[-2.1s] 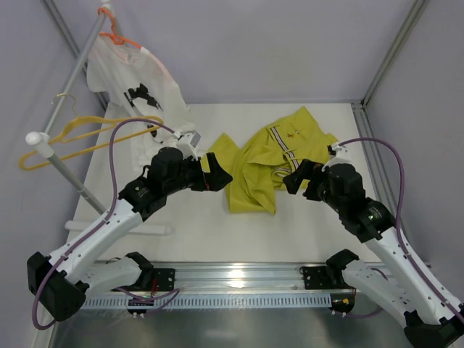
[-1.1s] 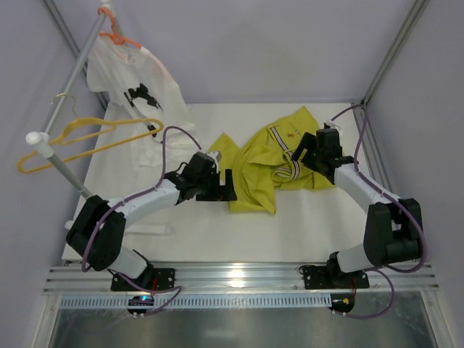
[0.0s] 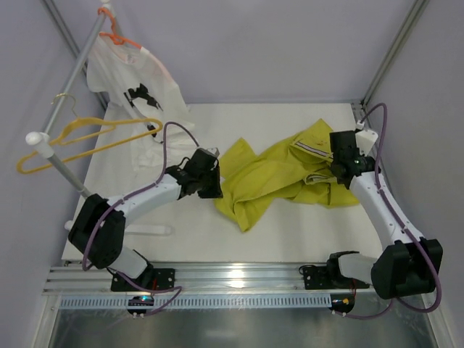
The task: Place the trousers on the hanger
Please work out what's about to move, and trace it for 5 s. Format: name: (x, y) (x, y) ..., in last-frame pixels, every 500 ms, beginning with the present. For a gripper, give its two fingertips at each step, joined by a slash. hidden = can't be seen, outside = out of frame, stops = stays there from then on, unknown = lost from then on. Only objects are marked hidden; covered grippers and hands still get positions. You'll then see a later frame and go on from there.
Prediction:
yellow-green trousers: (284, 173) (281, 183) (281, 183) (282, 182) (285, 180) (286, 172) (284, 164) (283, 178) (285, 179) (284, 182) (282, 184)
robot's left gripper: (222, 196)/(222, 196) (209, 200)/(209, 200) (210, 204)/(210, 204) (210, 204)/(210, 204) (209, 202)/(209, 202) (182, 170)/(182, 170) (148, 161)/(148, 161) (181, 167)/(181, 167) (192, 169)/(207, 168) (172, 185)/(192, 181) (165, 183)/(187, 178)
robot's right gripper: (346, 170)/(346, 170) (331, 170)/(345, 177) (286, 160)/(302, 161) (287, 163)/(302, 161) (300, 158)/(300, 158) (363, 129)/(363, 129) (416, 143)/(416, 143) (388, 136)/(388, 136) (390, 134)/(390, 134) (383, 139)/(383, 139) (353, 144)/(353, 144)

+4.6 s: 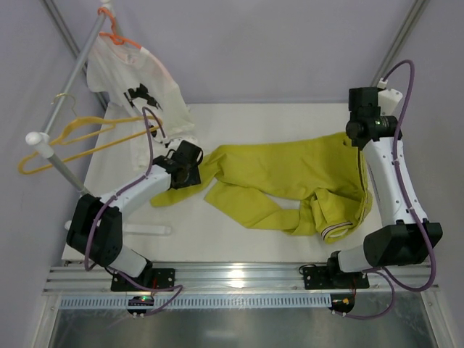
robot's left gripper: (171, 185)/(192, 181) (163, 183)/(185, 178) (162, 186)/(184, 179) (164, 173)/(187, 169) (181, 167)/(181, 167) (157, 153)/(157, 153) (192, 181)/(207, 181) (188, 176)/(204, 171) (195, 162)/(208, 159) (177, 175)/(189, 170) (188, 177)/(190, 176)
robot's right gripper: (365, 137)/(365, 137) (357, 143)/(357, 143) (382, 151)/(382, 151) (388, 154)/(388, 154) (379, 148)/(379, 148) (378, 141)/(378, 141) (379, 140)/(379, 140) (374, 139)/(374, 139) (372, 139)/(372, 139) (368, 140)/(368, 140) (367, 141)/(367, 141)

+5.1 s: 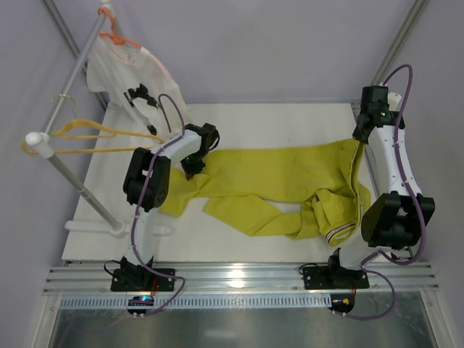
yellow-green trousers: (280, 185) (278, 180) (277, 173) (277, 172) (276, 170) (275, 172) stops
yellow hanger: (90, 138) (88, 136) (85, 137) (84, 138) (82, 138) (80, 140) (79, 143) (88, 137) (89, 140) (94, 136) (95, 136)
robot's left gripper: (189, 179)/(189, 179) (169, 172)/(169, 172) (158, 163)/(158, 163) (154, 163)/(154, 163) (148, 152)/(148, 152) (133, 158)/(140, 151) (134, 178)/(145, 169) (151, 175)/(166, 167) (171, 179)/(189, 175) (177, 190)/(196, 188) (175, 188)/(195, 185)
robot's right gripper: (367, 141)/(367, 141) (372, 128)/(372, 128) (372, 118)/(372, 118) (375, 123)/(375, 123) (376, 115)/(376, 115) (363, 113)/(368, 116) (341, 117)/(350, 122) (326, 152)/(335, 159) (311, 165)/(320, 172) (318, 172)/(318, 172) (332, 177)/(332, 177)

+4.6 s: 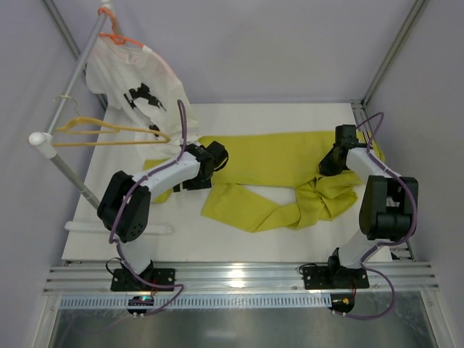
yellow-green trousers: (274, 174) (277, 175) (281, 177) (284, 179) (289, 181) (289, 181) (288, 182) (286, 182) (284, 179) (282, 175) (281, 175)
yellow hanger: (96, 133) (94, 137) (93, 140) (91, 140) (93, 137) (92, 138) (91, 139) (89, 138) (87, 140) (85, 137) (83, 133)
robot's left gripper: (176, 190)/(196, 187) (176, 187)/(197, 184) (180, 174)/(203, 173) (173, 173)/(195, 171) (184, 169)/(205, 169) (181, 161)/(181, 161) (163, 146)/(169, 146) (176, 163)/(188, 164) (187, 161)/(200, 160) (184, 167)/(194, 167) (159, 177)/(164, 175)
robot's right gripper: (322, 173)/(322, 173) (329, 174)/(334, 179) (313, 171)/(322, 180) (324, 183)/(324, 183) (332, 184)/(332, 184) (333, 183)/(333, 183) (336, 180)/(336, 180) (330, 175)/(330, 175) (322, 168)/(322, 168) (324, 158)/(324, 158) (326, 163)/(326, 163)

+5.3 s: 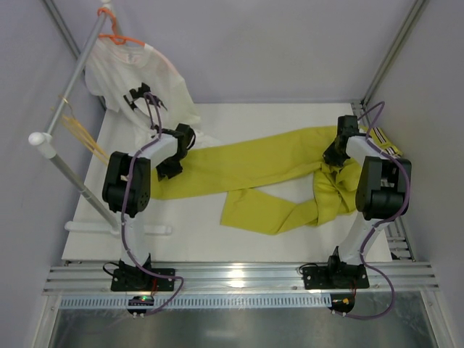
yellow hanger: (82, 135) (81, 130) (82, 125) (79, 127) (80, 128) (88, 136) (96, 141) stops
robot's left gripper: (160, 180)/(168, 178) (160, 171)/(168, 168) (152, 180)/(153, 179) (136, 184)/(136, 184) (135, 179)/(141, 177) (174, 191)/(185, 189) (209, 212)/(224, 212) (216, 214)/(232, 213) (214, 223)/(233, 219) (217, 223)/(233, 220) (213, 228)/(232, 225)
robot's right gripper: (328, 163)/(328, 163) (328, 163)/(328, 163) (328, 162)/(328, 162) (328, 163)/(328, 163) (320, 157)/(325, 161) (322, 151)/(332, 159) (319, 175)/(331, 185) (305, 196)/(318, 203) (294, 212)/(307, 218) (293, 209)/(293, 209) (297, 196)/(298, 197)

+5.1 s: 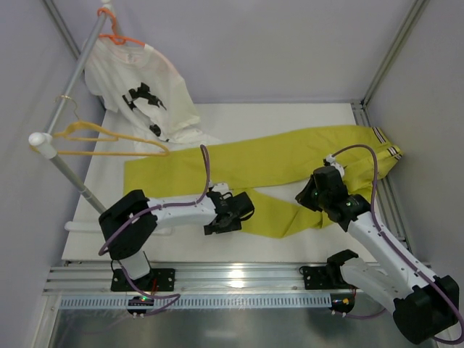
robot's left gripper: (213, 230)/(232, 227) (231, 224)/(232, 224) (203, 205)/(203, 205) (179, 198)/(179, 198) (177, 201)/(177, 201) (176, 200)/(177, 200) (171, 198)/(171, 198) (169, 197)/(169, 197) (170, 206)/(172, 206) (192, 202)/(206, 205) (213, 201)/(225, 208)
robot's right gripper: (297, 197)/(298, 198) (298, 202)/(301, 204) (311, 180)/(325, 188) (323, 175)/(337, 185) (287, 179)/(301, 185) (281, 177)/(293, 183) (296, 180)/(296, 180) (309, 187)/(309, 187) (292, 181)/(293, 181) (283, 180)/(283, 180) (287, 181)/(287, 181)

